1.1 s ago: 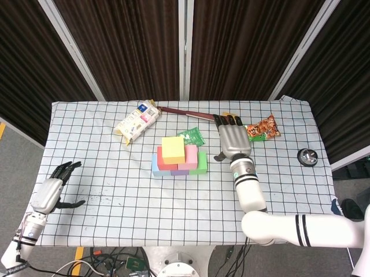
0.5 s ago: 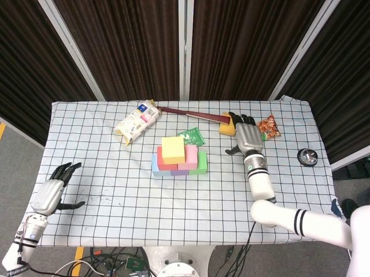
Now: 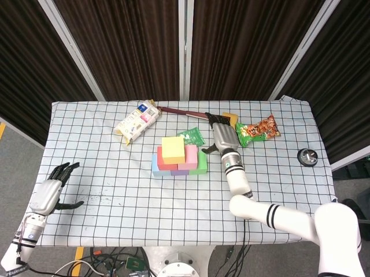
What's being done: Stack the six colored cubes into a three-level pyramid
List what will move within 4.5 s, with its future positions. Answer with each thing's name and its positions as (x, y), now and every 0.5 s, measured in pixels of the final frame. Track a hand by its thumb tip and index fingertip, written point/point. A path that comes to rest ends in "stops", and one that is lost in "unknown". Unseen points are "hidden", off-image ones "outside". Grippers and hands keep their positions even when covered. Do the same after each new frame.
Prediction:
left robot hand: (84, 203)/(80, 163) (83, 202)/(78, 163) (83, 202)/(79, 163) (84, 203)/(79, 163) (82, 203)/(77, 164) (82, 202)/(76, 163) (82, 202)/(76, 163) (80, 201)/(76, 162) (76, 198)/(71, 160) (70, 195)/(64, 156)
right robot hand: (202, 150)/(206, 113) (196, 149)/(200, 112) (199, 148)/(204, 112) (210, 152)/(217, 116) (209, 156)/(216, 122) (206, 155)/(212, 122) (204, 153)/(210, 121) (206, 152)/(211, 119) (220, 151)/(224, 115) (251, 175)/(248, 136)

